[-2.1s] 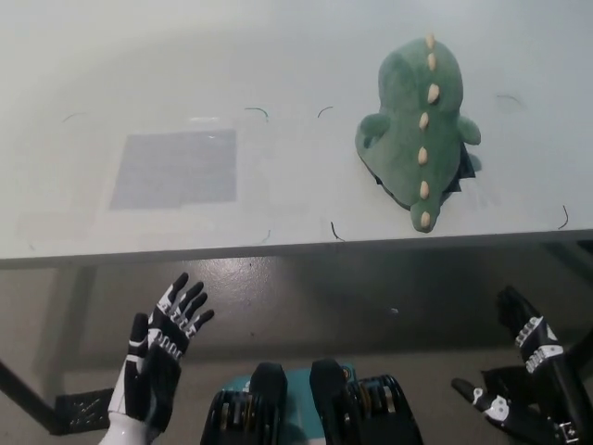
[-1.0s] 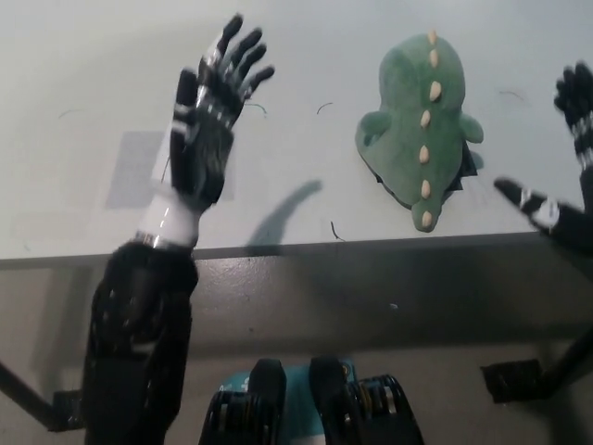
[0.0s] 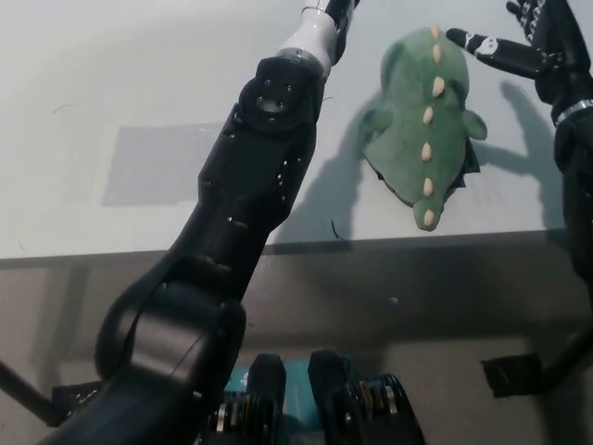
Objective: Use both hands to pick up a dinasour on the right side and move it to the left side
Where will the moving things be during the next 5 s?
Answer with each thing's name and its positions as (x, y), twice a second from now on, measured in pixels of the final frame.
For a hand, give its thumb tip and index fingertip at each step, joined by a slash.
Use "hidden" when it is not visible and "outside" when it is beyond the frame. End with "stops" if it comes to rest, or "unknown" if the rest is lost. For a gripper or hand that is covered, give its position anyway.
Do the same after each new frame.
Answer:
green plush dinosaur: (420, 127) (422, 127) (422, 127) (420, 127) (414, 126) (405, 125) (401, 123) (409, 121) (417, 121) (414, 122) (404, 125)
left robot hand: (354, 0)/(372, 0) (349, 0)/(367, 0) (336, 3)/(346, 9) (330, 22)/(328, 50) (340, 48)/(338, 75) (347, 78)/(345, 104) (358, 79)/(358, 104) (372, 75)/(371, 102) (382, 78)/(380, 103) (379, 79)/(378, 104) (368, 82)/(368, 108)
right robot hand: (448, 33)/(511, 0) (447, 37)/(510, 0) (465, 61)/(524, 3) (465, 81)/(520, 22) (458, 103)/(509, 50) (450, 114)/(481, 79) (448, 110)/(455, 79) (450, 107)/(453, 69) (451, 105)/(456, 64) (448, 105)/(453, 65) (437, 109)/(443, 69)

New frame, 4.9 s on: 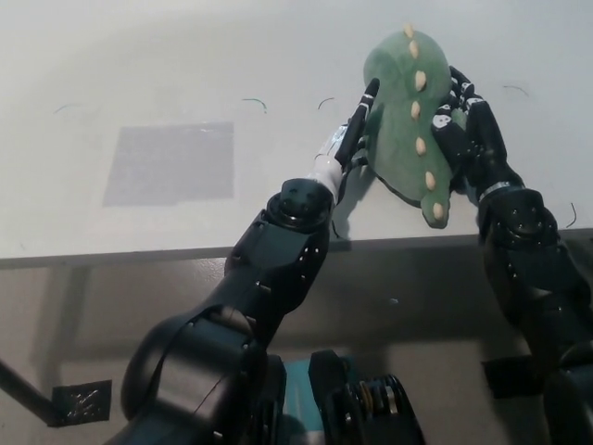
green plush dinosaur: (410, 123) (378, 130) (305, 140) (248, 152) (205, 159) (187, 159) (181, 158) (186, 156) (203, 155) (213, 154) (212, 154)
left robot hand: (375, 80)/(374, 106) (339, 93)/(343, 117) (258, 104)/(270, 127) (194, 124)/(208, 142) (144, 131)/(164, 146) (118, 131)/(143, 146) (108, 130)/(135, 145) (108, 129)/(137, 140) (110, 128)/(141, 133) (107, 122)/(138, 126) (93, 104)/(124, 102)
right robot hand: (445, 107)/(449, 67) (407, 119)/(416, 80) (334, 135)/(341, 94) (277, 142)/(280, 103) (235, 146)/(234, 107) (215, 143)/(212, 105) (208, 142)/(205, 102) (210, 141)/(212, 98) (206, 165)/(247, 83) (230, 153)/(270, 75) (271, 146)/(314, 65)

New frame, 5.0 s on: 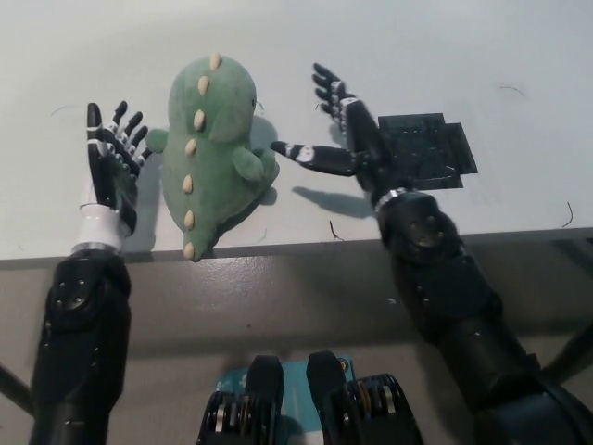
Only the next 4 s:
left robot hand: (93, 104)/(124, 102) (66, 142)/(95, 133) (84, 167)/(114, 151) (104, 207)/(136, 185) (130, 224)/(161, 198) (141, 243)/(172, 214) (119, 251)/(154, 207) (108, 311)/(142, 265) (107, 292)/(140, 249)
right robot hand: (271, 146)/(314, 65) (356, 175)/(400, 85) (378, 192)/(425, 94) (429, 235)/(485, 138) (466, 298)/(517, 207) (494, 312)/(544, 222) (510, 295)/(568, 207) (508, 294)/(566, 206) (507, 289)/(566, 200)

